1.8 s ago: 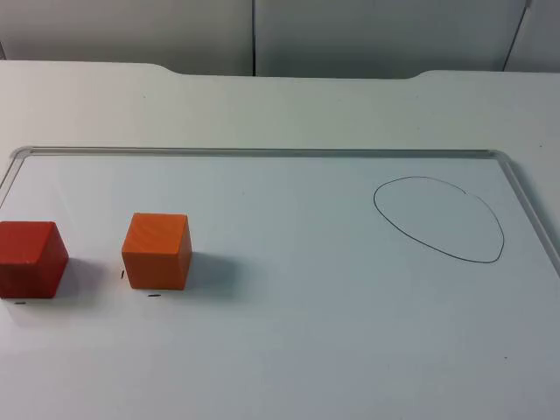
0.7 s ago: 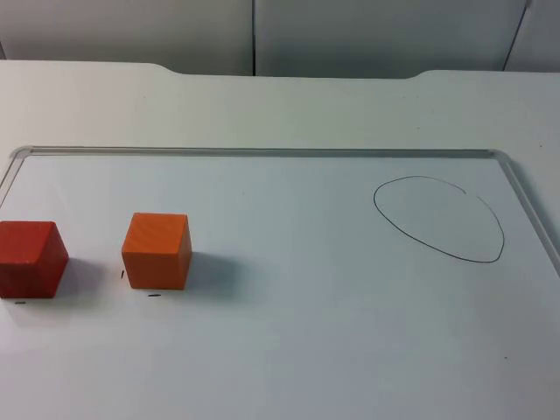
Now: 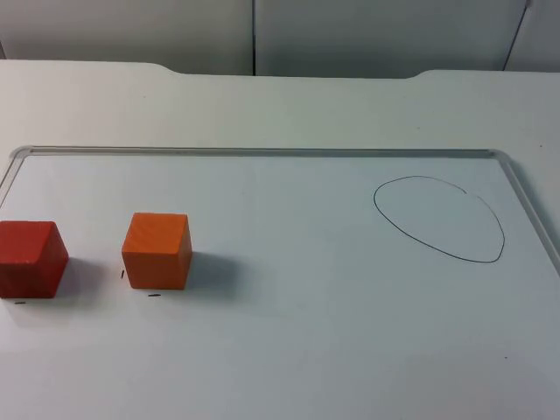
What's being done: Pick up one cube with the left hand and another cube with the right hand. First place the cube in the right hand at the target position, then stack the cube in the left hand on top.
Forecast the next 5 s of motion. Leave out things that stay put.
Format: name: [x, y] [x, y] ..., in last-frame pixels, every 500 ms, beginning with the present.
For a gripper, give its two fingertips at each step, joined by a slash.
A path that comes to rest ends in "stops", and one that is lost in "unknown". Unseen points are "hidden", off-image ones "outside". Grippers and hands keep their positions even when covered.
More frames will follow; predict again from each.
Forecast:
orange cube: [157, 251] [157, 251] [157, 251] [157, 234] [159, 147] [161, 60] hidden hidden hidden hidden hidden
right gripper: outside outside [150, 280]/[166, 216] [150, 289]/[166, 222] [150, 193]/[167, 135] [150, 97]/[168, 48] outside outside outside outside outside

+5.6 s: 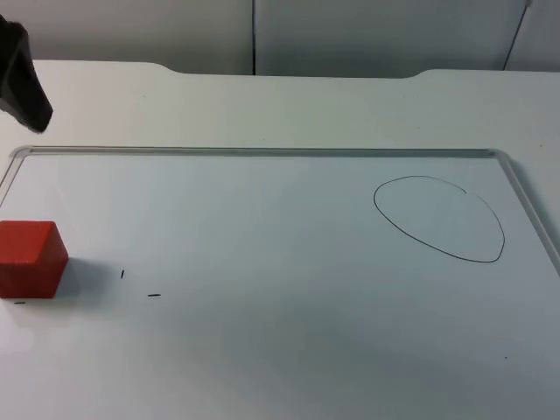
red cube: [26, 260] [26, 260] [26, 260] [24, 260] [19, 259] [13, 259] [18, 227] [6, 60] hidden hidden hidden
left gripper: [41, 131]/[0, 127] [55, 181]/[0, 178] [68, 231]/[0, 229] [72, 262]/[0, 261] [61, 265]/[0, 263] [50, 268]/[0, 265] [52, 238]/[0, 232] [28, 69]/[0, 57] outside outside outside

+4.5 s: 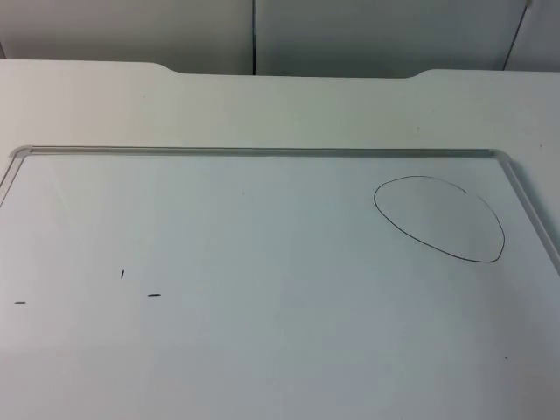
orange cube: hidden [455, 123] [448, 155] [442, 188] [444, 200] stops
red cube: hidden hidden hidden hidden hidden hidden hidden hidden [67, 13] [287, 59] [418, 91]
left gripper: outside outside outside outside outside outside outside outside outside [407, 94]/[359, 57] [448, 109]/[404, 71]
right gripper: outside [424, 145]/[487, 123] [419, 178]/[480, 156] [416, 211]/[474, 189] [418, 224]/[475, 200] [412, 232]/[481, 209] [399, 229]/[486, 209] [446, 20]/[549, 3] outside outside outside

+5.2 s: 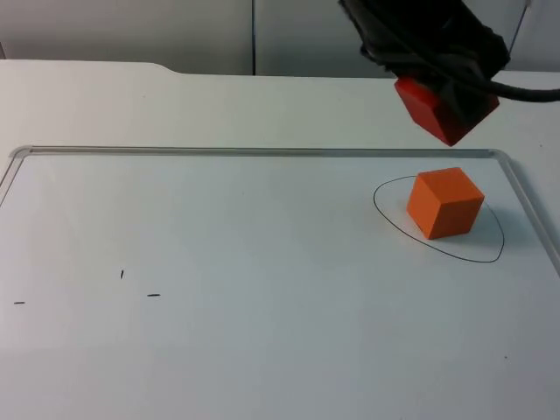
red cube: [447, 101] [465, 112] [491, 117] [490, 124] [483, 132] [476, 139] [474, 153] [472, 163] [471, 161] [469, 159] [462, 162]
left gripper: [475, 119]/[434, 81] [491, 130]/[452, 92] [511, 135]/[482, 96] [510, 143]/[485, 104] [504, 151]/[481, 112] [497, 159]/[477, 120] [497, 171]/[476, 133] [497, 181]/[475, 142] [495, 179]/[473, 140] [493, 177]/[472, 139] [487, 182]/[467, 143]

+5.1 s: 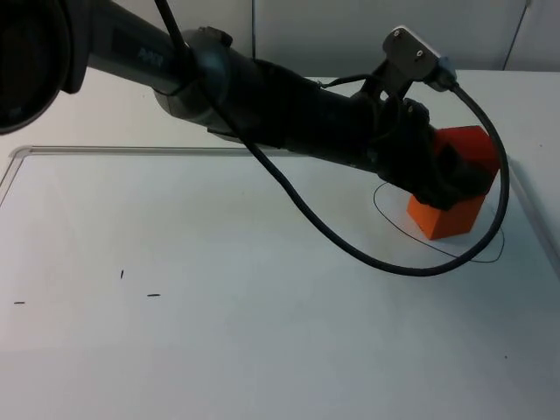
left gripper: [486, 184]/[466, 144] [493, 186]/[472, 149] [476, 166]/[457, 133] [480, 173]/[462, 137] [500, 107]/[477, 70] [518, 40]/[491, 3] outside outside outside outside outside

